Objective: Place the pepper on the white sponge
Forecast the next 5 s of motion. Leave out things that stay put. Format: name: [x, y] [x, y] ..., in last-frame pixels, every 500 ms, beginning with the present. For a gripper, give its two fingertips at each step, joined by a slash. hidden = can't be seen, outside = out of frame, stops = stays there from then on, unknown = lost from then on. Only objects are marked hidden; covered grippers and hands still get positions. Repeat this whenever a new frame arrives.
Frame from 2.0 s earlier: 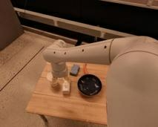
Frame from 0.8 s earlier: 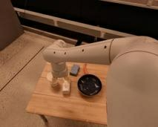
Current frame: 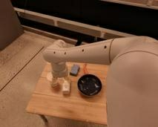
robot's right gripper: [55, 84]/[70, 82] [55, 76]/[70, 73] [65, 69]/[79, 68] [69, 70]/[83, 70] [76, 67]/[90, 67] [83, 61]/[96, 63] [87, 61]/[100, 63] [83, 63]/[95, 63] [84, 65]/[96, 65] [82, 66]/[93, 68] [82, 68]/[93, 70]

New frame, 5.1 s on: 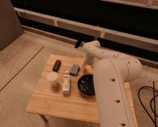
red chili pepper: [85, 69] [86, 69] [87, 69] [86, 64] [85, 59] [79, 61] [73, 63] [74, 68] stops
robot's right gripper: [82, 69]/[93, 71] [82, 71]/[93, 73] [85, 71]/[88, 72] [88, 64]/[89, 64] [83, 59]/[84, 59] [72, 59]/[73, 59] [72, 64]/[72, 64] [75, 69]/[76, 69] [74, 69]/[75, 69] [74, 69]/[75, 69] [69, 69]/[79, 69]

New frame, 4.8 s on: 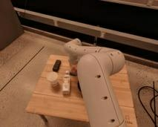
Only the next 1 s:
robot's right gripper: [71, 69]/[78, 70] [67, 68]/[81, 69] [68, 68]/[81, 70]

